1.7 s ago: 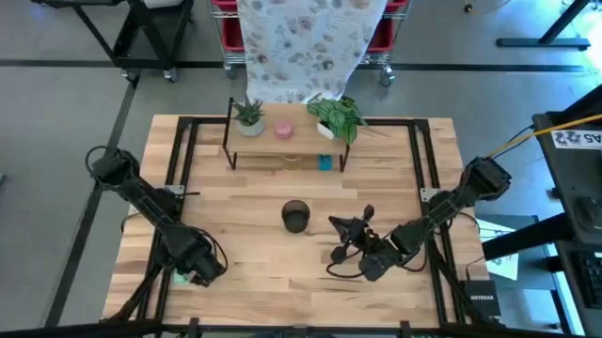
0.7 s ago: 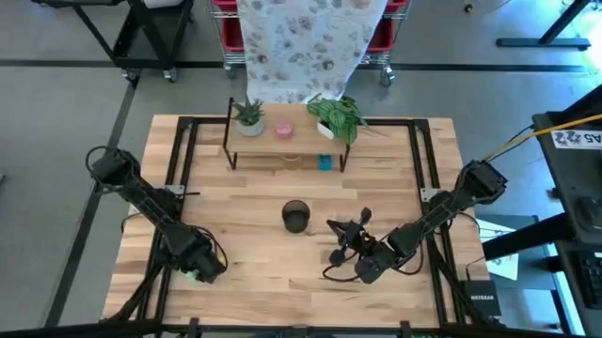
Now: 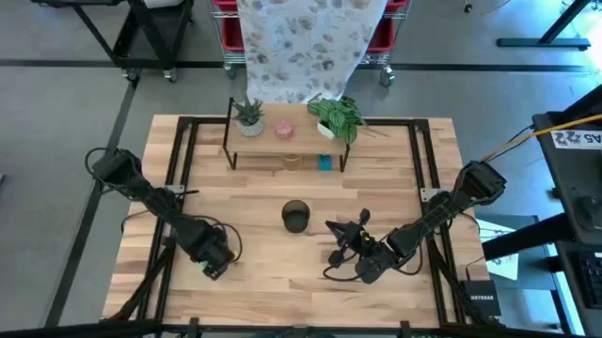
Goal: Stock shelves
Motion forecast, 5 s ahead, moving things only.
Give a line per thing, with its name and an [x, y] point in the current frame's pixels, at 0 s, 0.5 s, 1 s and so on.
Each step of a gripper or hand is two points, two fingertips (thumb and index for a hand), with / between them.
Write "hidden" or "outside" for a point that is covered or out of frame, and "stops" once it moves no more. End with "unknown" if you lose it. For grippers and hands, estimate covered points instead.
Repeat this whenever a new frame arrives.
mint green stapler: [205, 260] [206, 259] [207, 257] [210, 252] [220, 235] [235, 208] [248, 183] stops
left gripper: [213, 267]/[198, 258] [213, 264]/[201, 258] [213, 259]/[202, 255] [216, 254]/[205, 250] [226, 237]/[216, 234] [240, 209]/[229, 206] [253, 185]/[241, 181] [247, 190]/[238, 178] [243, 202]/[237, 187] [244, 215]/[240, 208] [247, 203]/[245, 200]

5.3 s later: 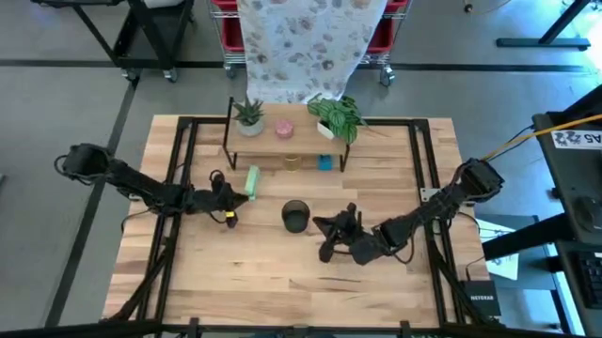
mint green stapler: [252, 182] [254, 176] [253, 174] [256, 167] [256, 165] [257, 163] [257, 162] [257, 161] [258, 159] hidden hidden
left gripper: [249, 198]/[248, 196] [251, 184]/[250, 182] [249, 195]/[248, 193] [256, 182]/[255, 180] [256, 182]/[255, 180] [257, 182]/[255, 180] [256, 180]/[255, 179] [258, 181]/[256, 179] [259, 176]/[258, 174] [256, 170]/[255, 168] [251, 174]/[249, 171]

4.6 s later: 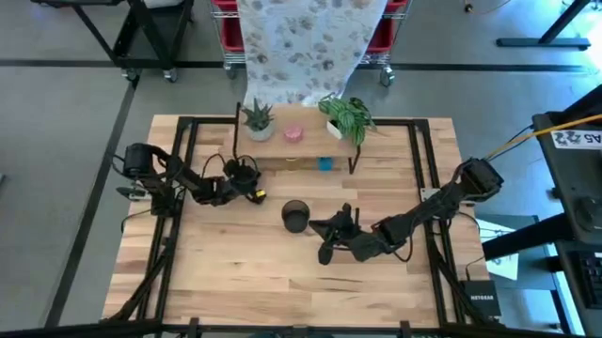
black mesh pen cup: [295, 216] [295, 216] [295, 216] [295, 216] [295, 216] [295, 216] [295, 216] [292, 210] [287, 146] [292, 99] [298, 98]
left gripper: [256, 169]/[254, 167] [250, 175]/[248, 172] [245, 181]/[242, 177] [239, 187]/[236, 182] [231, 196]/[227, 189] [225, 201]/[221, 195] [226, 202]/[223, 198] [226, 202]/[224, 199] [226, 200]/[224, 198] [230, 197]/[229, 195] [233, 196]/[232, 194]
right gripper: [308, 223]/[309, 221] [308, 222]/[309, 219] [308, 221]/[309, 218] [308, 220]/[309, 217] [303, 226]/[309, 216] [298, 226]/[308, 213] [298, 219]/[305, 213] [295, 212]/[299, 208] [291, 146]/[295, 143] [296, 101]/[300, 97] [302, 100]/[306, 96]

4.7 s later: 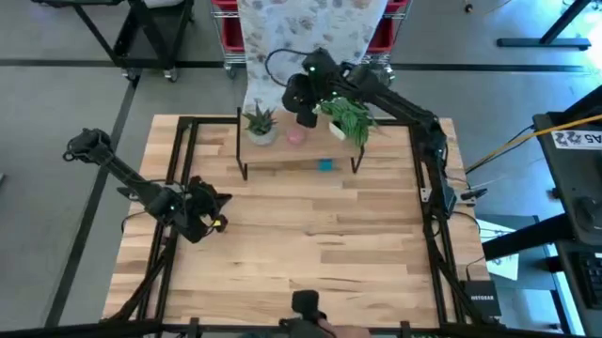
black mesh pen cup: [296, 96] [299, 100] [302, 104] stops
left gripper: [232, 196]/[231, 194] [233, 196]/[232, 194] [234, 196]/[233, 194] [234, 195]/[233, 193] [234, 195]/[233, 193] [234, 195]/[233, 193] [234, 193]/[233, 192] [241, 196]/[239, 193] [246, 181]/[241, 177] [249, 169]/[242, 165] [249, 167]/[242, 163]
right gripper: [301, 98]/[305, 94] [303, 101]/[307, 97] [306, 104]/[309, 101] [307, 107]/[311, 103] [307, 108]/[312, 103] [307, 108]/[312, 102] [300, 110]/[311, 97] [307, 166]/[310, 147] [305, 203]/[310, 181] [305, 224]/[310, 201] [329, 213]/[334, 188]
human hand: [325, 332]/[319, 320] [328, 333]/[321, 322] [331, 334]/[324, 324] [333, 335]/[325, 325] [332, 334]/[325, 322] [332, 333]/[325, 319] [330, 336]/[328, 330] outside outside outside outside

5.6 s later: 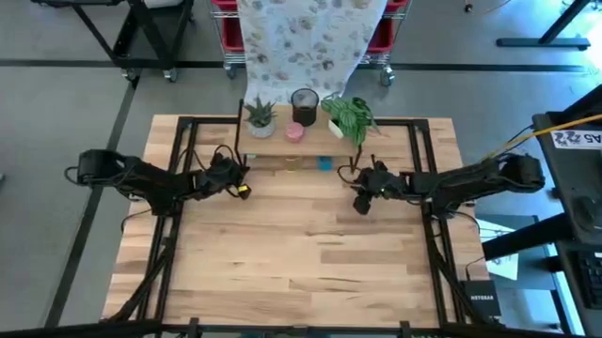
left gripper: [249, 168]/[242, 163] [248, 168]/[241, 163] [248, 169]/[241, 164] [255, 181]/[252, 179] [257, 192]/[256, 190] stops
right gripper: [354, 183]/[373, 155] [357, 167]/[380, 141] [356, 167]/[380, 141] [350, 176]/[374, 150] [324, 221]/[322, 207] [297, 210]/[318, 193] [318, 181]/[338, 176] [312, 170]/[332, 166] [313, 166]/[330, 163] stops

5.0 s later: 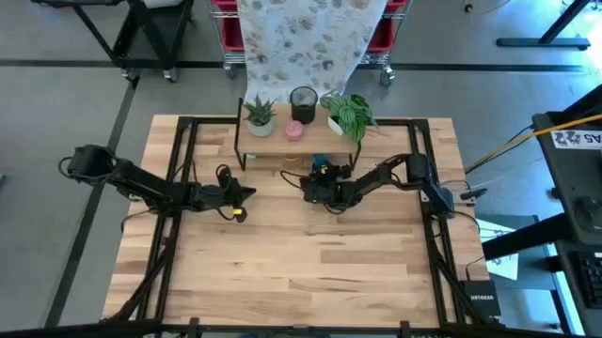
blue tape dispenser: [320, 156] [323, 181] [313, 219] [343, 227] [375, 224] [391, 225] stops
left gripper: [257, 192]/[256, 190] [257, 192]/[256, 190] [262, 200]/[261, 198] [264, 204]/[263, 202] [263, 202]/[262, 200] [262, 197]/[262, 194] [262, 197]/[262, 194] [261, 199]/[260, 196] [258, 197]/[257, 195] [258, 191]/[257, 189] [260, 192]/[259, 190]
right gripper: [315, 165]/[326, 163] [321, 194]/[333, 191] [319, 233]/[328, 223] [348, 242]/[359, 233] [375, 239]/[387, 233] [387, 239]/[400, 236] [366, 246]/[385, 232] [321, 235]/[336, 215] [296, 204]/[307, 187] [293, 187]/[306, 170] [291, 178]/[305, 162]

